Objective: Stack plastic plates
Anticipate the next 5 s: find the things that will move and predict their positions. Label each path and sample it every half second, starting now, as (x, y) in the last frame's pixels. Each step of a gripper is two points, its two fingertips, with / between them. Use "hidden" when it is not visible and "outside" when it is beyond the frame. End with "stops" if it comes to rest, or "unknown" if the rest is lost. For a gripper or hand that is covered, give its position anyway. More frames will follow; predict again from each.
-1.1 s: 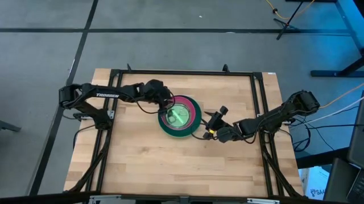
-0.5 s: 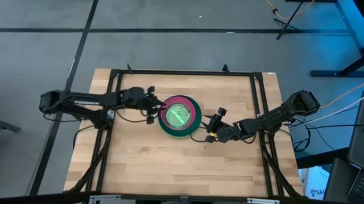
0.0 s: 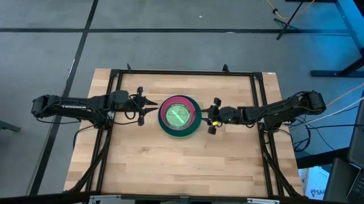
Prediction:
robot's left gripper: (158, 105)/(158, 108) (152, 107)/(152, 110) (146, 110)/(146, 110) stops
robot's right gripper: (200, 117)/(201, 111) (208, 112)/(208, 110) (219, 108)/(219, 108) (225, 107)/(225, 107) (225, 108)/(225, 108) (228, 109)/(228, 108) stops

